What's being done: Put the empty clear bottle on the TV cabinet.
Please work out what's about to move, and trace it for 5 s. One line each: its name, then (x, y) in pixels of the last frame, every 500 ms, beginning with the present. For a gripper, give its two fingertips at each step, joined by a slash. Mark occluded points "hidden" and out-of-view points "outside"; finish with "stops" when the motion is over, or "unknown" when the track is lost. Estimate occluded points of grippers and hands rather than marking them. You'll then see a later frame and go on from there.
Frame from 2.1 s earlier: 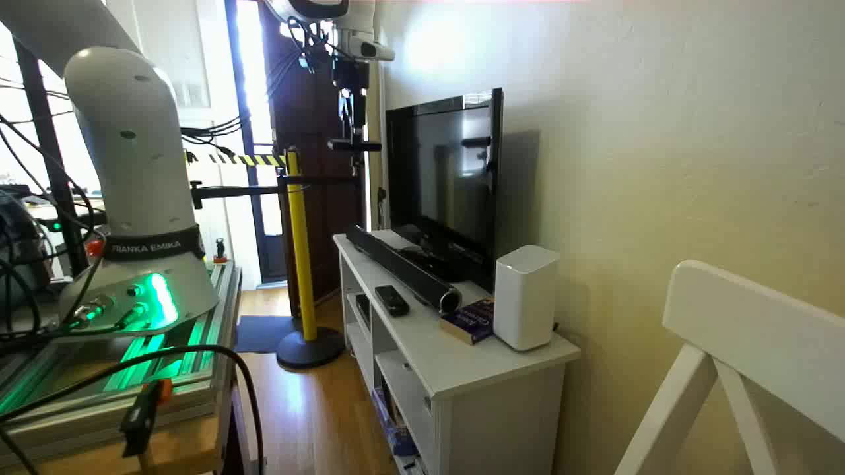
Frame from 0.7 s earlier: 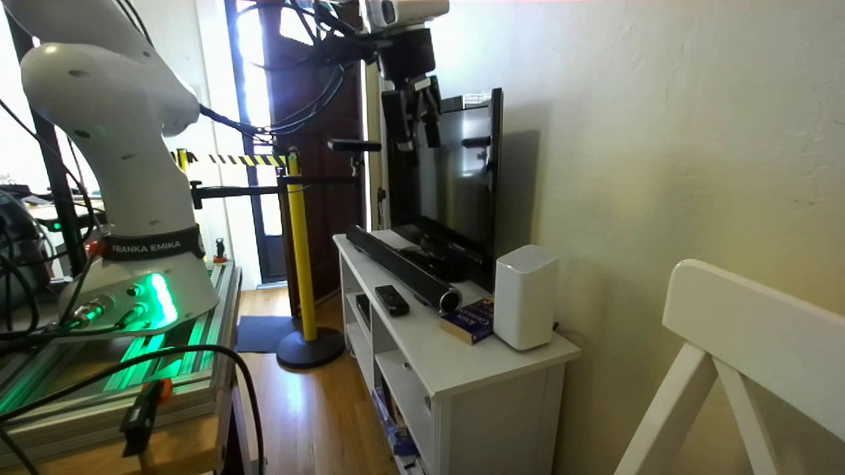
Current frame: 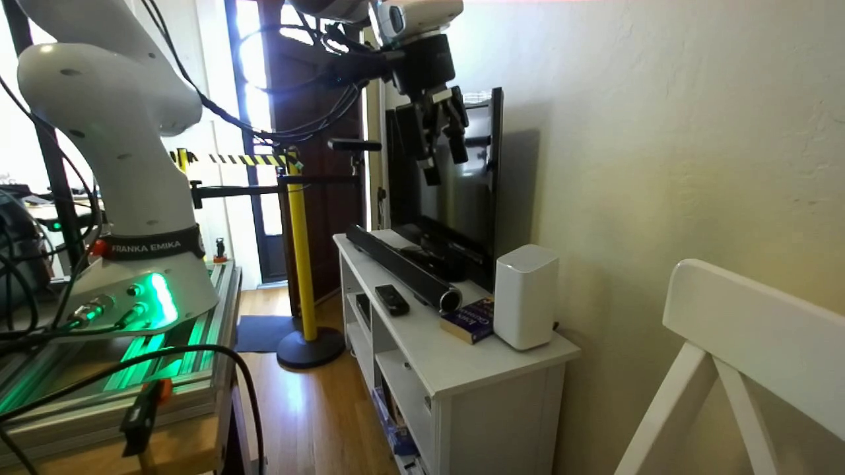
gripper: (438, 184)/(462, 164) (492, 223)/(526, 197) (559, 311)/(605, 277) (578, 437)/(637, 397) outside/(648, 436) outside/(628, 463) outside outside outside outside outside

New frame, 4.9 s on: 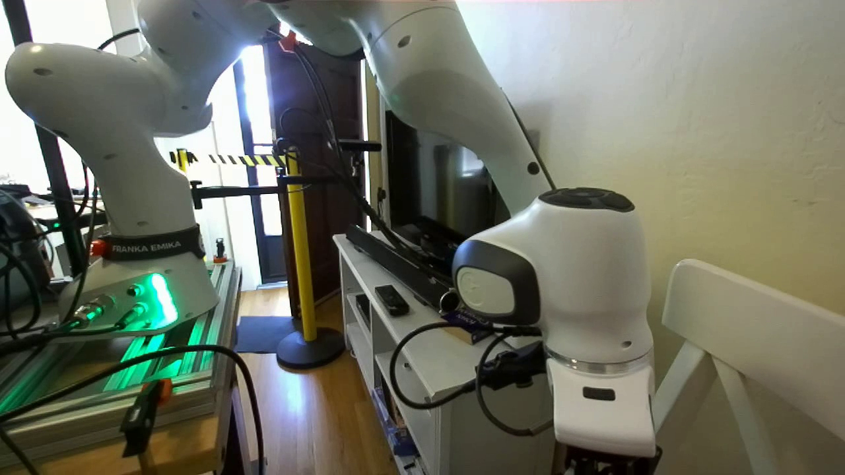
clear plastic bottle: hidden hidden hidden hidden hidden hidden hidden hidden (590, 464) (518, 378) (493, 348)
gripper: outside outside outside outside outside outside outside outside (599, 437)/(609, 420) (517, 326)/(520, 315) (492, 307)/(495, 297)

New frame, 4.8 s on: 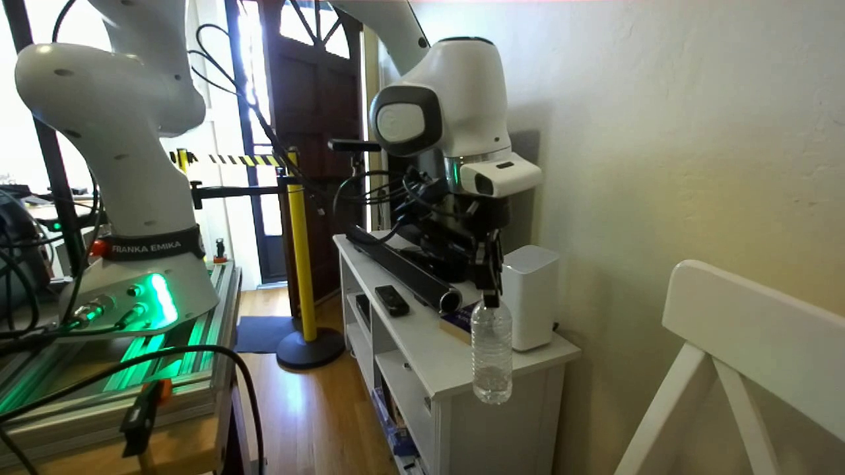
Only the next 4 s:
clear plastic bottle: (492, 350) (495, 343) (508, 302) (503, 305) (497, 309) (492, 313) (492, 317) stops
gripper: (493, 306)/(496, 296) (496, 301)/(498, 291) (508, 262)/(506, 255) (501, 257)/(497, 251) (495, 265)/(491, 259) (498, 276)/(492, 270) (498, 280)/(491, 272) (504, 264)/(487, 249) (459, 249)/(448, 231)

